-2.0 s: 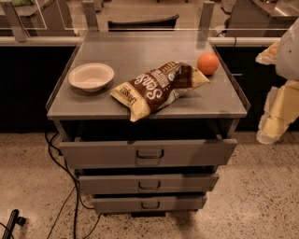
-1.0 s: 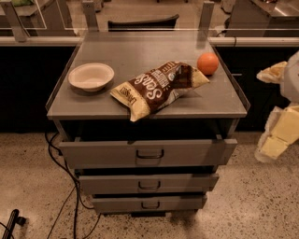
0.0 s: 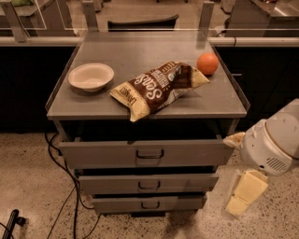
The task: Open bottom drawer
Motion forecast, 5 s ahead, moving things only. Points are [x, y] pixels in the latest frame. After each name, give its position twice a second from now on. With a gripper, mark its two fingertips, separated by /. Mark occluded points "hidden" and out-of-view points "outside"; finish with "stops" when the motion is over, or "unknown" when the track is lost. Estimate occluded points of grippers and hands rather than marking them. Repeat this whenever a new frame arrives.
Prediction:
robot gripper with yellow fingers: [224, 141]/[229, 216] [221, 153]/[225, 225] [214, 183]/[216, 237] [200, 202]/[204, 237] [189, 208]/[192, 237] [188, 205]/[189, 237] [187, 204]/[188, 237] [185, 204]/[185, 237] [186, 202]/[182, 237] [186, 201]/[180, 237] [183, 203]/[178, 237]

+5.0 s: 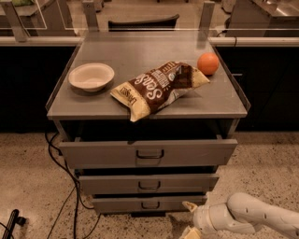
robot gripper with yellow fingers: [183, 203]/[178, 237] [181, 205]/[174, 237] [178, 206]/[169, 237] [179, 199]/[168, 236] [179, 196]/[166, 235] [180, 195]/[165, 231] [185, 192]/[165, 224] [184, 189]/[167, 219] [183, 188]/[169, 219] [182, 189]/[169, 222] [180, 193]/[168, 232]

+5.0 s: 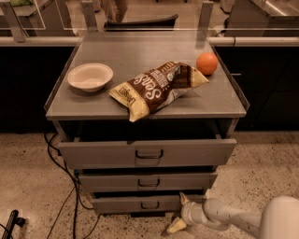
robot gripper with yellow fingers: [180, 193]/[168, 232] [180, 198]/[168, 237] [180, 198]/[168, 231] [179, 198]/[168, 223] [179, 199]/[169, 218] [179, 199]/[170, 215] [179, 199]/[170, 215] [179, 199]/[169, 218] [179, 198]/[166, 228] [179, 197]/[167, 235] [176, 192]/[165, 231]

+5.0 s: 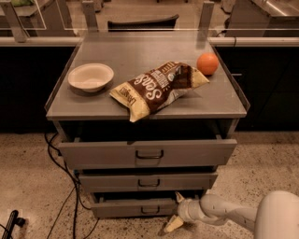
gray bottom drawer: [149, 206] [149, 206] [149, 206] [149, 206] [149, 206] [149, 209] stops
robot gripper with yellow fingers: [176, 192]/[165, 231] [176, 190]/[168, 228] [174, 190]/[168, 230] [173, 191]/[166, 228] [171, 194]/[164, 218] [169, 203]/[166, 215] [169, 211]/[167, 221] [169, 209]/[168, 218] [171, 203]/[169, 222] [175, 195]/[171, 230] [173, 195]/[169, 230]

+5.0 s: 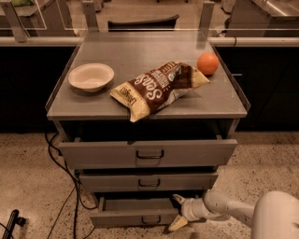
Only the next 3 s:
robot gripper with yellow fingers: [173, 195]/[169, 230] [173, 204]/[171, 224] [174, 211]/[173, 224] [175, 215]/[173, 226] [176, 213]/[175, 230] [178, 207]/[177, 234] [180, 201]/[179, 237]

